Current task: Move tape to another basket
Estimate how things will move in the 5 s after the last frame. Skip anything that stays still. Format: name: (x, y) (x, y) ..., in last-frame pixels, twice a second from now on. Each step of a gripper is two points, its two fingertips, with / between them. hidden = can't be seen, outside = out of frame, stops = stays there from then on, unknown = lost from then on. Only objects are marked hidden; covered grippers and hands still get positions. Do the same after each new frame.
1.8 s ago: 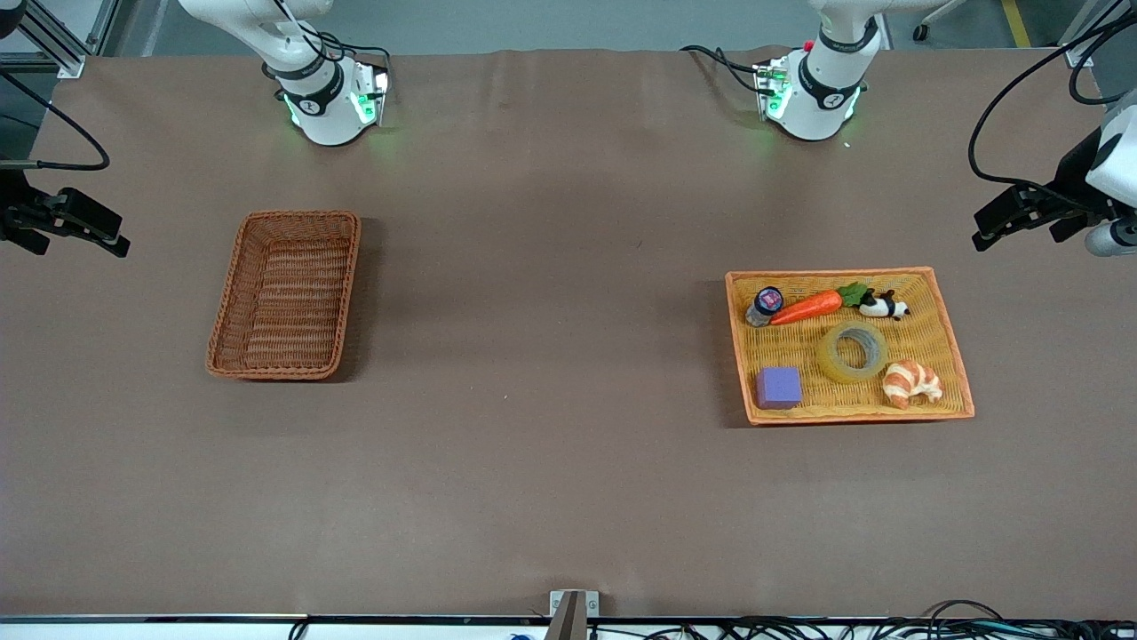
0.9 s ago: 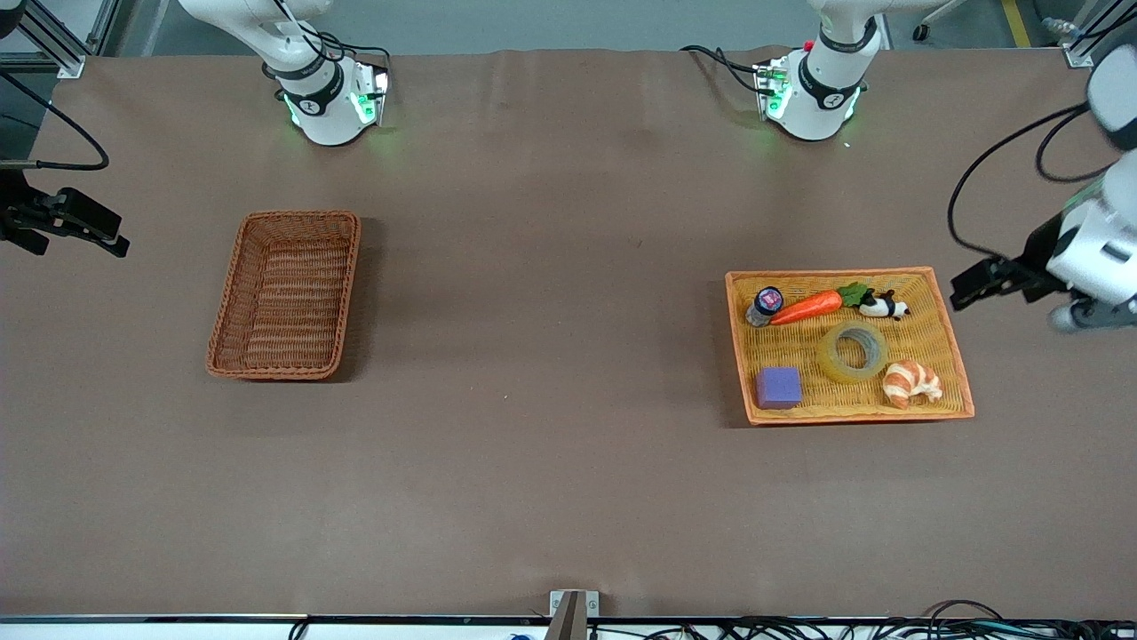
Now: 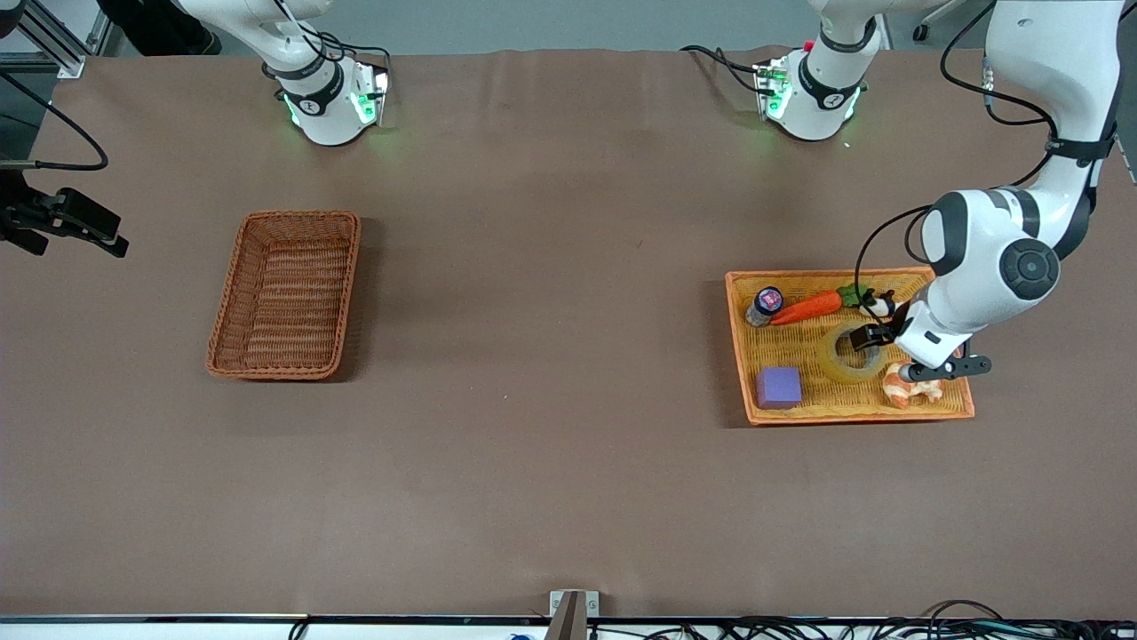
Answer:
yellow tape roll: (853, 352) (853, 352) (853, 356) (866, 359) (789, 351) (600, 325) (519, 320) stops
robot's left gripper: (857, 347)/(899, 342) (857, 349)/(890, 345) (866, 350)/(876, 349) (898, 356)/(910, 355) (813, 350)/(826, 349) (620, 321)/(631, 319) (535, 314)/(546, 312) (530, 326)/(556, 321) (612, 353)/(667, 333) (830, 350)/(900, 328) (957, 285)/(1034, 272)
robot's right gripper: (47, 248)/(122, 250) (47, 248)/(122, 250) (47, 248)/(122, 250) (46, 248)/(121, 250) (45, 248)/(120, 250) (46, 248)/(121, 251) (73, 264)/(146, 265) (164, 291)/(233, 284) (337, 317)/(395, 309) (443, 326)/(493, 320) (471, 329)/(517, 320)

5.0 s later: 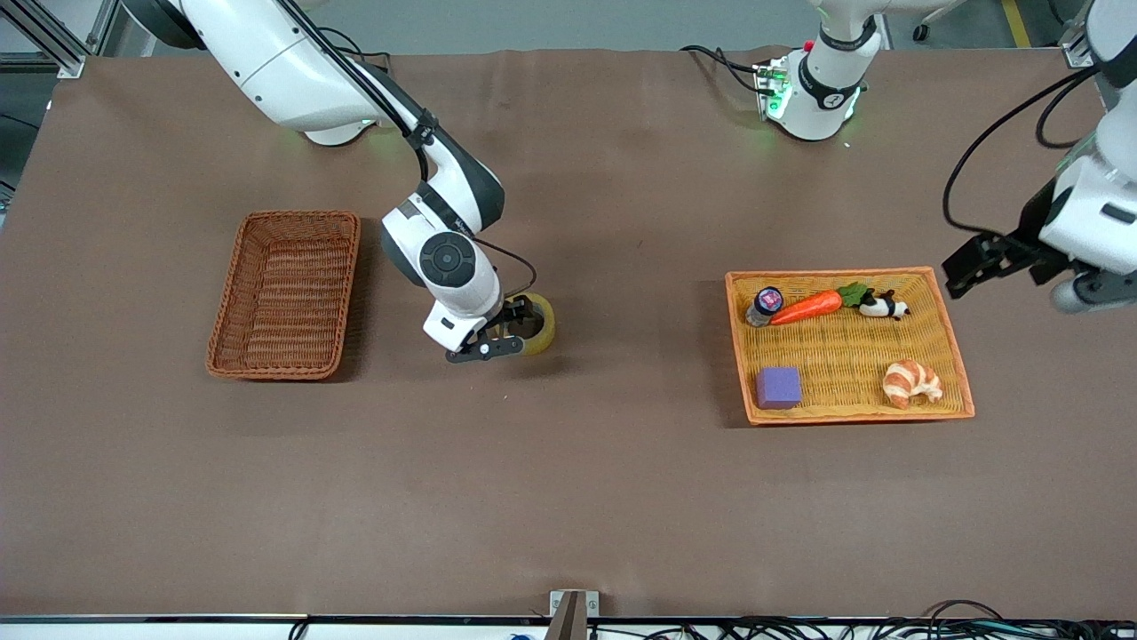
yellow tape roll: (524, 324) (524, 324) (524, 324) (521, 325) (463, 321) (404, 317) (346, 307) (288, 297) (280, 296) (288, 298) (293, 299)
robot's left gripper: (954, 290)/(1031, 277) (974, 259)/(1048, 246) (989, 234)/(1063, 228) (990, 232)/(1064, 227) (997, 236)/(1074, 229) (993, 238)/(1069, 232) (980, 243)/(1056, 238) (964, 234)/(1040, 229) stops
robot's right gripper: (470, 328)/(517, 320) (474, 333)/(518, 324) (478, 337)/(513, 330) (487, 338)/(506, 335) (477, 338)/(487, 337) (340, 325)/(353, 323) (220, 325)/(232, 321) (237, 311)/(247, 306) (255, 306)/(266, 302) (246, 313)/(274, 303) (135, 323)/(192, 309)

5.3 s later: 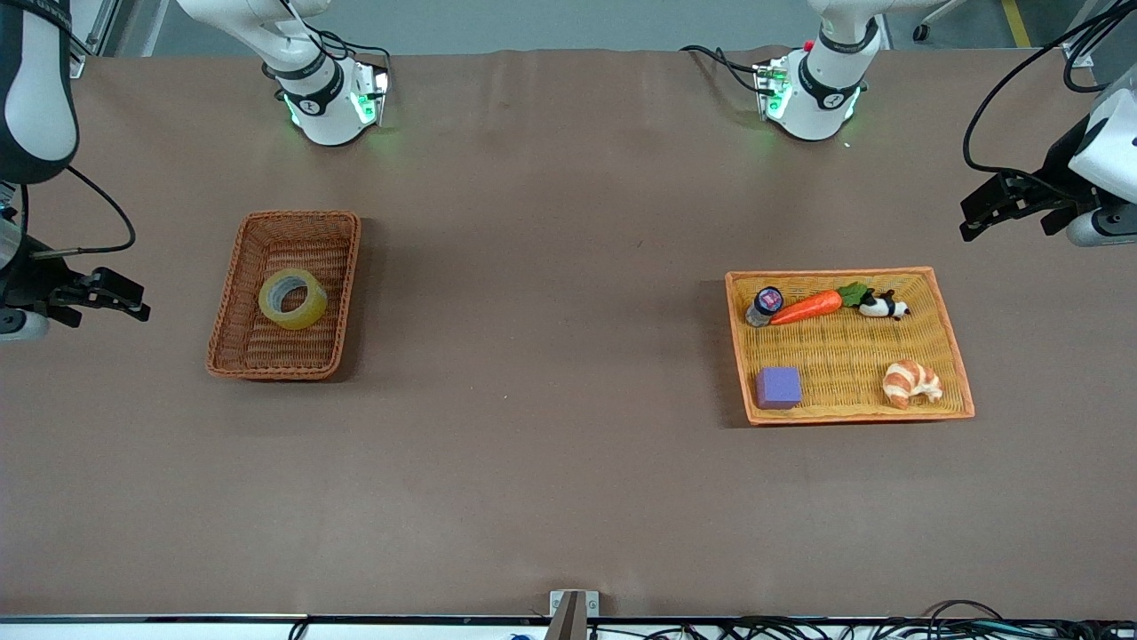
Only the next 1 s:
robot's right gripper: (80, 320)/(144, 315) (21, 261)/(95, 268) outside/(57, 241)

